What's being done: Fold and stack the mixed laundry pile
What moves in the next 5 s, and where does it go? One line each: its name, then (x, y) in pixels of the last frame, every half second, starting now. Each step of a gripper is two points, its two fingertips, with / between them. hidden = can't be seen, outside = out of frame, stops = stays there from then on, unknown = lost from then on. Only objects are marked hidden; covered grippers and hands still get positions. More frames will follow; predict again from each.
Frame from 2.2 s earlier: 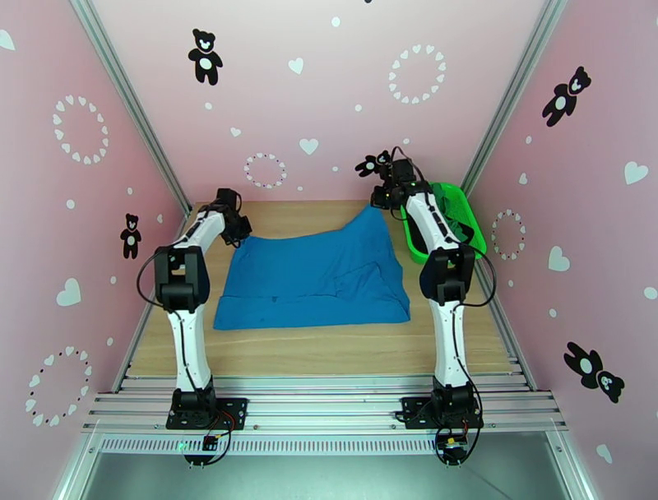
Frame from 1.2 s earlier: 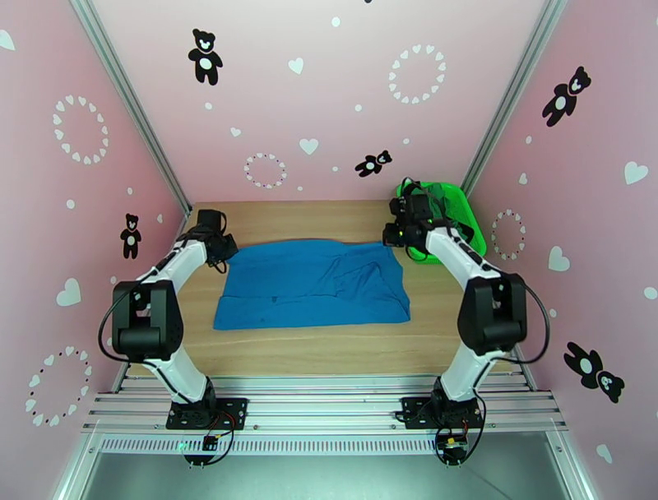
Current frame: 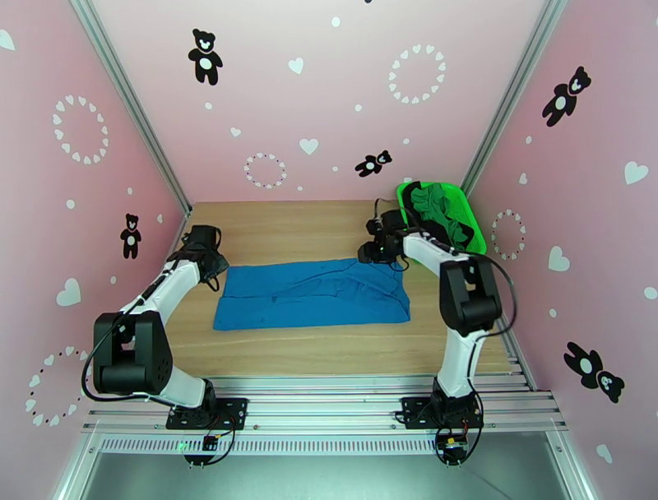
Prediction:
left gripper: (227, 268)/(229, 266) (225, 272)/(233, 263) (222, 268)/(231, 259) (224, 267)/(233, 258) (224, 268)/(234, 259) (225, 268)/(234, 259) (225, 268)/(234, 259) (225, 268)/(234, 259) (225, 268)/(234, 259) (225, 268)/(234, 259) (233, 276)/(246, 266)
right gripper: (359, 258)/(360, 261) (358, 258)/(360, 262) (359, 268)/(361, 273) (354, 262)/(356, 266) (355, 262)/(357, 266) (357, 265)/(359, 269) (355, 259)/(357, 263) (357, 265)/(359, 269) (358, 277)/(360, 280) (349, 308)/(351, 312) (361, 298)/(363, 302)

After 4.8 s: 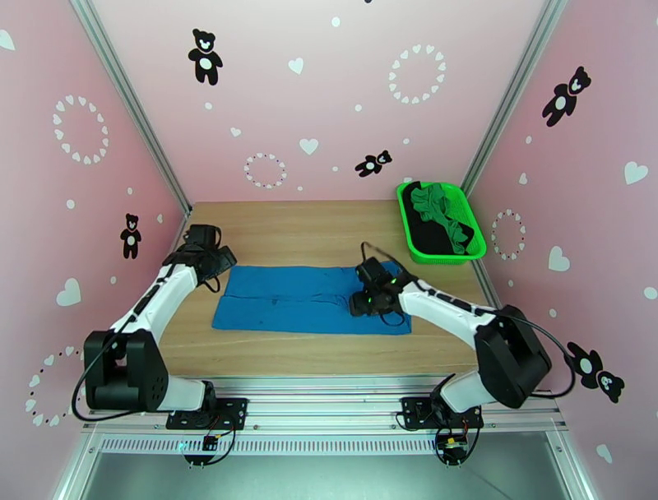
blue t-shirt: (313, 298) (313, 299) (316, 284) (320, 270) (320, 270) (320, 270) (319, 270) (318, 270) (323, 268) (332, 263) (337, 260)
left gripper: (227, 271)/(236, 261) (241, 283)/(261, 273) (235, 277)/(260, 264) (229, 272)/(259, 255) (232, 280)/(258, 267) (234, 286)/(257, 276) (239, 284)/(253, 279) (241, 285)/(247, 283) (258, 274)/(262, 273) (286, 255)/(290, 254) (303, 243)/(312, 239)
right gripper: (351, 308)/(353, 313) (376, 283)/(378, 286) (374, 254)/(376, 257) (372, 225)/(374, 228) (324, 262)/(330, 272) (272, 301)/(281, 317) (245, 321)/(253, 335) (246, 325)/(251, 332) (268, 314)/(271, 317) (302, 292)/(305, 295) (326, 278)/(328, 282)

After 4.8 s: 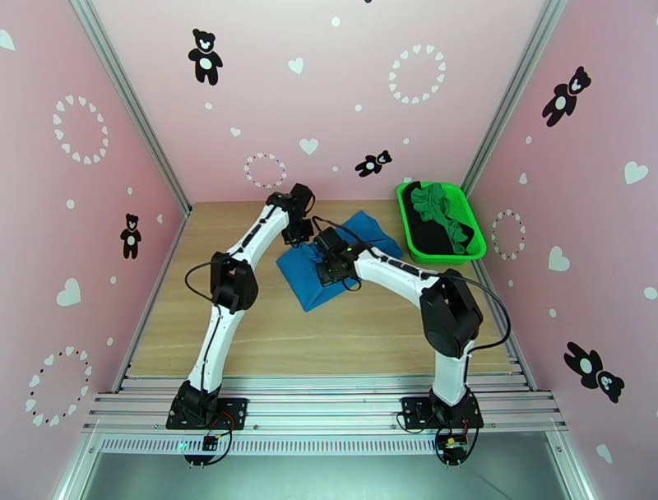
blue t-shirt: (337, 260) (337, 260) (337, 260) (337, 260) (337, 266) (336, 277) (336, 279) (337, 279) (340, 280) (333, 283) (327, 286)
left gripper: (303, 244)/(306, 243) (303, 241)/(320, 234) (298, 246)/(319, 237) (289, 260)/(297, 257) (288, 254)/(295, 252) (287, 237)/(298, 235) (273, 263)/(285, 261) (294, 285)/(298, 284) (306, 248)/(311, 247) (289, 212)/(303, 222) (272, 177)/(295, 198)
right gripper: (323, 279)/(325, 282) (330, 278)/(333, 283) (334, 278)/(338, 284) (335, 281)/(337, 286) (334, 277)/(336, 282) (332, 267)/(334, 273) (357, 236)/(359, 242) (359, 257)/(360, 261) (361, 281)/(360, 284) (375, 271)/(364, 281) (388, 261)/(368, 278)

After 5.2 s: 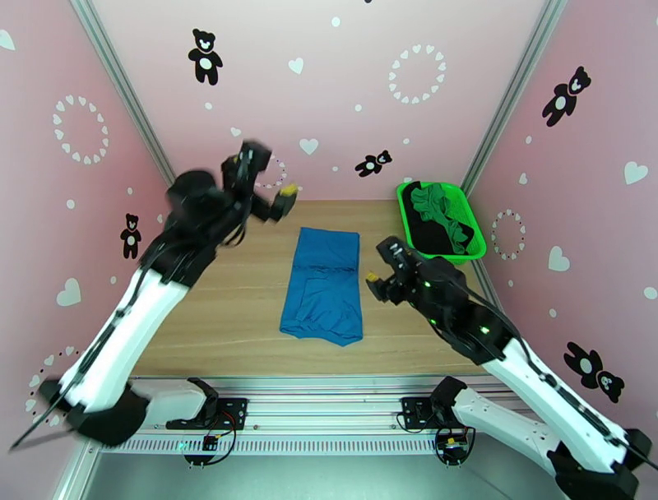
blue t-shirt: (324, 287) (324, 287) (324, 287) (324, 286) (324, 285) (326, 270) (327, 257) stops
left gripper: (265, 163)/(292, 188) (282, 275)/(288, 304) (298, 329)/(291, 345) (300, 331)/(294, 340) (296, 331)/(295, 334) (305, 281)/(304, 284) (313, 235)/(313, 238) (314, 227)/(314, 231) (305, 202)/(304, 215) (299, 228)/(299, 239) (301, 250)/(301, 258)
right gripper: (394, 257)/(370, 277) (370, 294)/(360, 326) (354, 326)/(355, 346) (353, 329)/(354, 342) (356, 330)/(356, 334) (356, 284)/(356, 287) (356, 241)/(356, 244) (354, 234)/(354, 238) (373, 209)/(365, 227) (361, 232)/(356, 245) (349, 252)/(349, 259)

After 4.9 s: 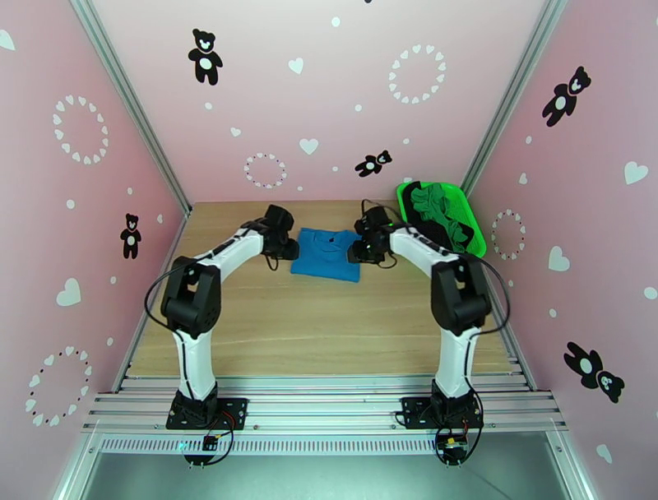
blue t-shirt: (327, 254) (324, 246) (319, 231) (317, 225) stops
green garment: (439, 212) (439, 212) (439, 212) (439, 212) (439, 212) (439, 212) (439, 212) (438, 211) (438, 209) (438, 197) (438, 179)
left gripper: (294, 250)/(294, 258) (312, 246)/(312, 250) (309, 233)/(309, 237) (304, 223)/(304, 230) (312, 239)/(311, 247) (323, 253)/(320, 262) (326, 243)/(322, 255) (321, 244)/(316, 256) (320, 247)/(316, 259) (313, 250)/(308, 262) (301, 250)/(296, 262)
right gripper: (351, 251)/(350, 259) (344, 249)/(344, 253) (338, 234)/(338, 238) (336, 223)/(336, 229) (374, 218)/(374, 227) (416, 214)/(415, 226) (426, 212)/(420, 225) (424, 201)/(421, 209) (427, 202)/(425, 207) (430, 190)/(430, 194) (433, 159)/(433, 164)

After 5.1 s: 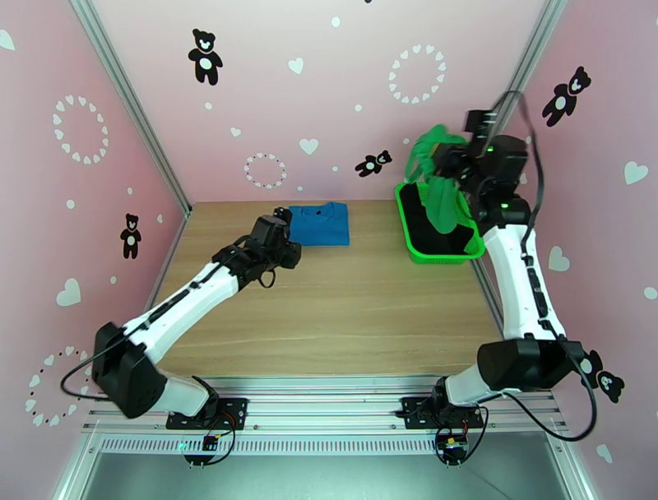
green garment: (438, 175) (350, 265) (330, 307) (330, 307) (330, 307) (333, 307) (336, 307) (339, 307) (334, 302) (282, 275) (185, 245)
left gripper: (298, 250)/(294, 262) (258, 259)/(254, 272) (245, 277)/(241, 291) (240, 279)/(236, 292) (242, 280)/(238, 293) (260, 282)/(255, 292) (282, 283)/(276, 290) (300, 284)/(293, 288) (288, 267)/(286, 270) (234, 201)/(233, 206) (169, 179)/(170, 184)
right gripper: (434, 153)/(434, 158) (343, 251)/(344, 258) (317, 295)/(324, 309) (296, 313)/(304, 328) (292, 310)/(299, 326) (299, 307)/(305, 323) (308, 306)/(314, 323) (315, 305)/(321, 322) (306, 298)/(311, 317) (258, 264)/(254, 289) (195, 244)/(182, 267)

